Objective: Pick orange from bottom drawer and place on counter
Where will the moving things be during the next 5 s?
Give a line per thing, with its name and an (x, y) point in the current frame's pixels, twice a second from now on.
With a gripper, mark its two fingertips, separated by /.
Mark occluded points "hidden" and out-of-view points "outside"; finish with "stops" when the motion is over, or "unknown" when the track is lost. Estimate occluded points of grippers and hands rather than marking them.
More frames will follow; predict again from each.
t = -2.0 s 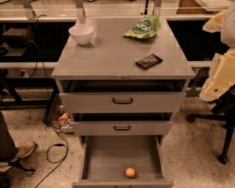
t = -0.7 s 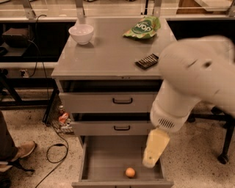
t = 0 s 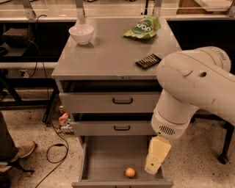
robot gripper with yellow fingers: (150, 172)/(178, 130) (147, 162)/(175, 129) (141, 156)/(169, 134) (139, 156)/(170, 140) (138, 157)/(170, 142) (136, 158)/(169, 145) (131, 161)/(163, 155) (129, 163)/(159, 164) (126, 166)/(153, 170) (124, 166)/(151, 171) (121, 167)/(148, 171)

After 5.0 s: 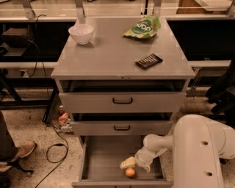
orange: (130, 173) (130, 173) (130, 173) (130, 173) (130, 173) (127, 172) (128, 172) (128, 167) (134, 160) (143, 159) (147, 159)
robot gripper with yellow fingers: (121, 167)/(148, 171) (117, 168)/(144, 171) (113, 170)/(140, 173) (112, 170)/(139, 173) (116, 172)/(137, 173) (119, 172)/(133, 173) (122, 171)/(134, 173) (122, 167)/(133, 168) (127, 159)/(138, 162) (137, 159)/(147, 162) (140, 158)/(150, 161)

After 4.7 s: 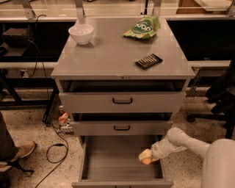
orange: (146, 159) (147, 159) (149, 159) (151, 159) (154, 159) (160, 151) (167, 144) (180, 133) (186, 127) (189, 119) (183, 103)
robot gripper with yellow fingers: (140, 158)/(150, 162) (140, 158)/(150, 161) (143, 159)/(151, 159) (146, 161)/(152, 157) (149, 163)/(152, 155) (155, 156)/(157, 147) (162, 149)/(162, 138) (174, 139)/(174, 125) (180, 133)/(180, 119) (182, 125)/(182, 110) (176, 110)/(176, 93)

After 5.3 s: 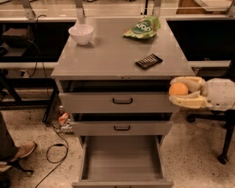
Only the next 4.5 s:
orange: (178, 91) (156, 72) (142, 64) (132, 60) (127, 57) (119, 53) (112, 50) (111, 49) (109, 47) (112, 49)
robot gripper with yellow fingers: (170, 98)/(172, 82) (147, 80)/(149, 62) (133, 72)/(136, 55) (123, 67)/(126, 51) (118, 62)/(122, 48) (111, 58)/(116, 46) (104, 55)/(110, 44) (103, 53)/(109, 42) (102, 51)/(108, 41) (101, 59)/(115, 37)

